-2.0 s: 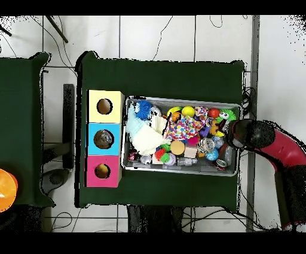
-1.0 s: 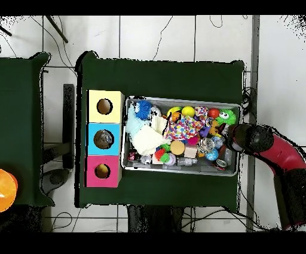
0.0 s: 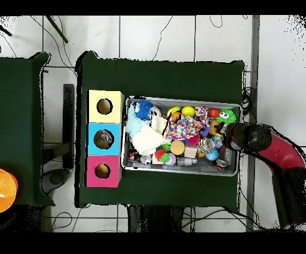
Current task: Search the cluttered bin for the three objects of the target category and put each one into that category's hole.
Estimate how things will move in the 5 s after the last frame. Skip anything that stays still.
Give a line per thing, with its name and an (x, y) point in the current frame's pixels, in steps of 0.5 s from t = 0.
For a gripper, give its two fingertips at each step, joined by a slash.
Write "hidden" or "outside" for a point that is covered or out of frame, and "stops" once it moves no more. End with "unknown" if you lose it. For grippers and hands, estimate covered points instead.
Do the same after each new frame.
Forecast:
small brown and tan toy animal: (217, 128) (216, 127) (215, 127) (214, 128) (212, 129) (211, 129) (211, 129) (210, 129) (209, 128) (205, 124) hidden
robot gripper: (221, 127)/(224, 140) (219, 126)/(223, 139) (218, 126)/(221, 139) (216, 126)/(220, 138) (211, 126)/(215, 136) (209, 127)/(214, 134) (208, 127)/(213, 133) (208, 127)/(212, 133) (207, 126)/(212, 132) (202, 121)/(207, 127) (197, 117)/(202, 124)

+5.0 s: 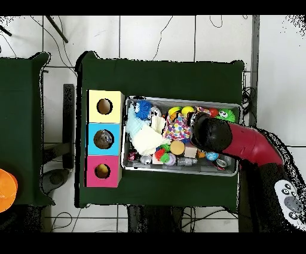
small brown and tan toy animal: hidden hidden hidden hidden (128, 178) (126, 184) (121, 187) (114, 177) (112, 173) (110, 172) (103, 166)
robot gripper: (197, 117)/(202, 124) (186, 120)/(192, 126) (163, 139)/(168, 145) (139, 160)/(145, 166) (123, 176)/(130, 182) (121, 183)/(128, 189) (115, 185)/(123, 191) (109, 175)/(116, 181) (107, 171)/(114, 177) (105, 170)/(112, 175) (98, 163)/(105, 169)

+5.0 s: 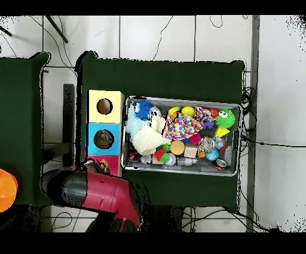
small brown and tan toy animal: (103, 166) (98, 157) (101, 156) (105, 156) (102, 159) (87, 172) (87, 175) (90, 176) (96, 174) (104, 171) (113, 166)
robot gripper: (98, 163)/(105, 169) (92, 155)/(99, 161) (96, 154)/(103, 160) (99, 153)/(106, 160) (97, 157)/(104, 164) (82, 170)/(88, 177) (82, 174)/(88, 180) (86, 175)/(92, 181) (91, 173)/(98, 179) (99, 170)/(106, 176) (109, 164)/(115, 171)

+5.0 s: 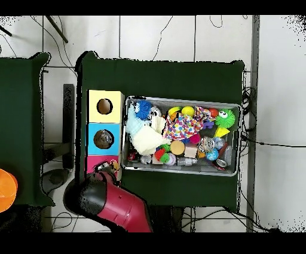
small brown and tan toy animal: (113, 166) (117, 162) (112, 162) (104, 165) (105, 165) (107, 163) stops
orange plastic bowl: (0, 191) (0, 191) (0, 191) (0, 191) (0, 181) hidden hidden hidden hidden hidden hidden
robot gripper: (109, 164)/(115, 171) (112, 161)/(119, 167) (108, 161)/(114, 168) (99, 164)/(106, 171) (100, 164)/(107, 170) (102, 161)/(109, 168) stops

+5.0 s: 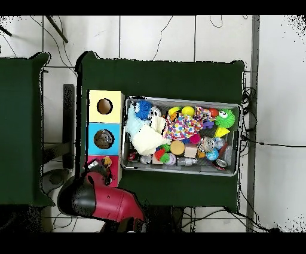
small brown and tan toy animal: (106, 162) (106, 162) (106, 162) (106, 164) (107, 170) (108, 174) (108, 173) (108, 172) (105, 169) stops
robot gripper: (101, 161)/(108, 168) (101, 161)/(108, 168) (101, 162)/(108, 168) (101, 163)/(108, 170) (102, 169)/(109, 175) (103, 172)/(110, 179) (103, 171)/(110, 178) (103, 170)/(110, 176) (100, 167)/(107, 174) (98, 166)/(105, 175) (96, 166)/(107, 178)

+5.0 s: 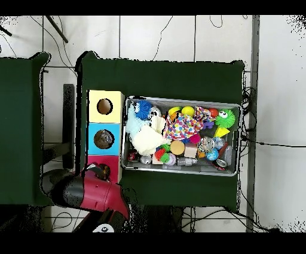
robot gripper: (96, 166)/(107, 178) (96, 166)/(107, 178) (96, 166)/(107, 178) (97, 165)/(108, 177) (96, 163)/(107, 175) (93, 156)/(104, 168) (91, 147)/(102, 159) (91, 139)/(102, 151) (92, 136)/(103, 148) (94, 136)/(105, 148) (94, 136)/(105, 148)

